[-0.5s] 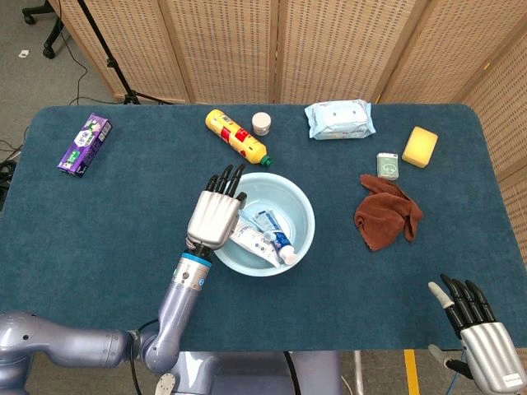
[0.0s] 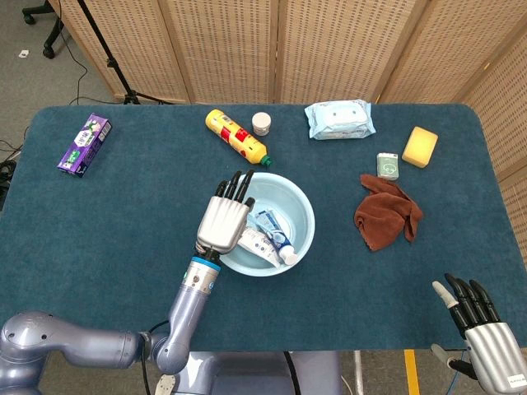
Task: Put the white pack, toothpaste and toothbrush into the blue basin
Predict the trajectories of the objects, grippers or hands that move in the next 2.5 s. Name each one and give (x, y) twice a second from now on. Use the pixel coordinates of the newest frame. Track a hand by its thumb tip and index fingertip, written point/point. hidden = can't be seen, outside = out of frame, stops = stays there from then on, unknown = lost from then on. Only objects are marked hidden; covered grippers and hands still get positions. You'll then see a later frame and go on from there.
light blue toothbrush: (257, 225) (272, 215) stops
left robot hand: (242, 221)/(251, 201) (240, 223)/(252, 189) (206, 230)/(221, 192) (153, 272)/(168, 225) (124, 295)/(134, 246) (114, 304)/(120, 254)

